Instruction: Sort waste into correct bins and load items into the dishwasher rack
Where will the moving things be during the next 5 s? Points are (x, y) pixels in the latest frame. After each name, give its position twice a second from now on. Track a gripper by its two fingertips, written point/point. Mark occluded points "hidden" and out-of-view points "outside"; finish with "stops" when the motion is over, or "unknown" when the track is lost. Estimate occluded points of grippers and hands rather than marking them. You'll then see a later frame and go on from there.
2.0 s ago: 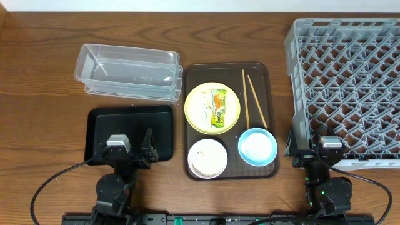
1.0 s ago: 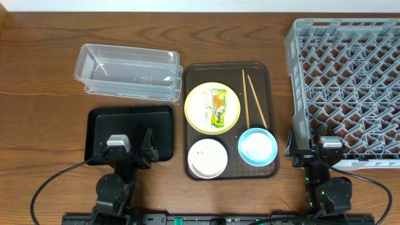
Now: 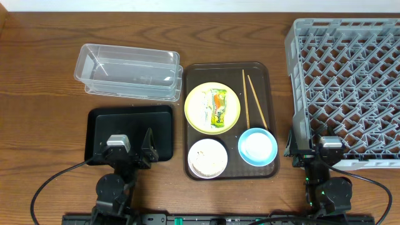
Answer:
white cup: (258, 146) (258, 146) (258, 146) (258, 146) (258, 146) (258, 146) (259, 147) (260, 147) (248, 128) (232, 104) (230, 105)
robot's left gripper: (123, 130)/(153, 132) (121, 130)/(151, 131) (131, 128)/(161, 133) (143, 104)/(175, 110) (174, 96)/(200, 100) (227, 123)/(248, 134) (253, 138)/(266, 146) (258, 146)/(259, 146) (237, 107)/(238, 107) (225, 105)/(226, 105) (226, 110)/(226, 110)
robot's right gripper: (292, 128)/(327, 127) (292, 128)/(327, 127) (283, 129)/(316, 124) (285, 118)/(318, 115) (271, 114)/(301, 111) (297, 118)/(326, 133) (306, 119)/(334, 137) (305, 120)/(333, 138) (289, 111)/(317, 117) (257, 135)/(267, 106) (231, 124)/(236, 104)

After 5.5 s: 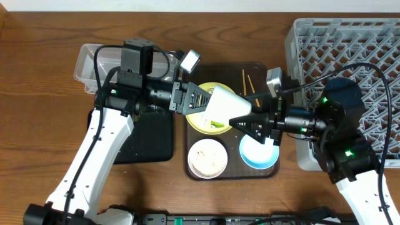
white cup: (227, 106) (294, 108) (335, 131) (329, 146) (327, 145) stops
crumpled white napkin: (205, 108) (205, 108) (205, 108) (205, 108) (204, 109) (204, 110) (204, 110) hidden hidden hidden (159, 80)
robot's left gripper: (225, 107)/(225, 112) (225, 106)/(225, 113) (225, 106)/(225, 113) (225, 106)/(225, 113) (221, 103)/(230, 107) (204, 106)/(230, 111) (201, 106)/(215, 110) (206, 116)/(207, 116) (195, 77)/(196, 78) (162, 65)/(182, 66) (216, 96)/(233, 102)
robot's right gripper: (231, 120)/(235, 104) (296, 113)/(307, 116) (335, 135)/(350, 147) (325, 137)/(345, 151) (321, 115)/(349, 132) (304, 114)/(327, 122) (288, 120)/(310, 121) (288, 120)/(310, 121) (288, 120)/(310, 122) (288, 121)/(310, 123) (288, 123)/(311, 125)

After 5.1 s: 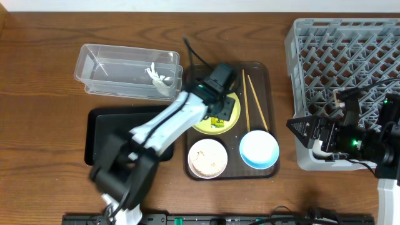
green snack wrapper: (218, 108) (216, 109) (164, 79) (154, 79) (143, 77) stops
white bowl: (208, 159) (208, 159) (208, 159) (208, 159) (208, 159) (208, 159) (208, 156) (187, 142) (167, 128) (166, 130) (157, 120)
leftover rice: (208, 160) (208, 160) (208, 160) (208, 160) (208, 160) (208, 160) (208, 157) (186, 145) (164, 133) (155, 144) (152, 140)
robot's left gripper: (220, 105)/(235, 111) (222, 118)/(223, 118) (180, 64)/(182, 64) (158, 68)/(178, 68) (204, 121)/(223, 124) (232, 156)/(244, 159) (233, 163)/(234, 163) (214, 137)/(215, 137) (179, 121)/(180, 121) (167, 125)/(167, 125) (153, 115)/(153, 115)
robot's right gripper: (288, 123)/(311, 125) (289, 123)/(312, 125) (289, 123)/(312, 125) (289, 123)/(312, 125) (291, 122)/(316, 125) (293, 121)/(319, 125) stops

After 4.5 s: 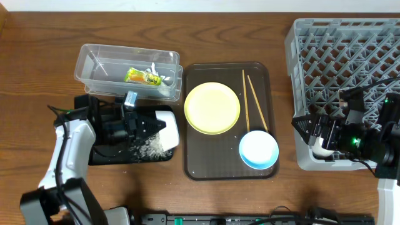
white bowl: (166, 130) (157, 120) (155, 116) (151, 117) (155, 119) (162, 125) (194, 141) (205, 148) stops
robot's left gripper: (167, 125)/(167, 125) (153, 115)/(153, 115) (151, 112)/(151, 112) (146, 109)/(146, 109) (147, 109)/(147, 109) (161, 116)/(161, 116) (217, 143)/(218, 143) (227, 155)/(236, 157) (202, 129)/(225, 134) (154, 108)/(187, 110) (156, 109)/(190, 113)
robot's right gripper: (294, 121)/(320, 126) (294, 121)/(320, 126) (293, 122)/(319, 126) (293, 122)/(319, 127) (293, 122)/(319, 127) (294, 122)/(320, 127) (294, 120)/(320, 124) (294, 120)/(320, 124) (296, 119)/(322, 123) (300, 119)/(329, 124) (300, 119)/(329, 124)

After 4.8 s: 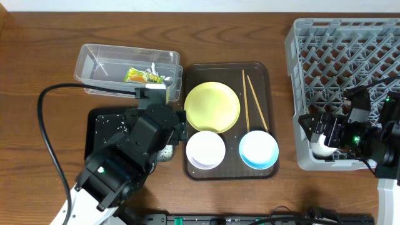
robot's left gripper: (156, 108)/(190, 111) (152, 102)/(188, 104) (124, 109)/(163, 122) (138, 122)/(172, 136) (141, 129)/(173, 142) stops
robot's right gripper: (300, 119)/(329, 124) (300, 119)/(329, 124) (300, 119)/(330, 124) (300, 119)/(330, 124) (300, 119)/(330, 124) (300, 119)/(330, 124) (300, 119)/(329, 124) (306, 106)/(336, 113) (257, 144)/(280, 141) (243, 120)/(264, 118) (246, 103)/(254, 103)

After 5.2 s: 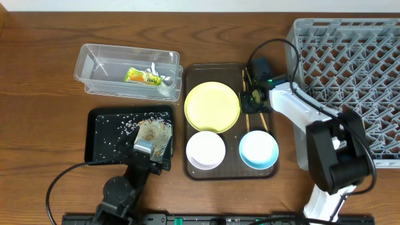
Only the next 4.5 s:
wooden chopstick: (246, 101) (248, 102) (301, 69) (317, 74) hidden hidden hidden hidden hidden hidden
wooden chopstick: (258, 104) (258, 104) (258, 104) (258, 104) (258, 104) (258, 105) (258, 103) (275, 93) (311, 86) (309, 91)
robot's right gripper: (246, 107)/(252, 107) (250, 107)/(250, 107) (304, 77)/(304, 77) (315, 85)/(317, 85) (283, 79)/(300, 78) (256, 95)/(266, 93) (258, 107)/(258, 107) (284, 82)/(284, 82) (327, 76)/(328, 77) (300, 77)/(323, 79)

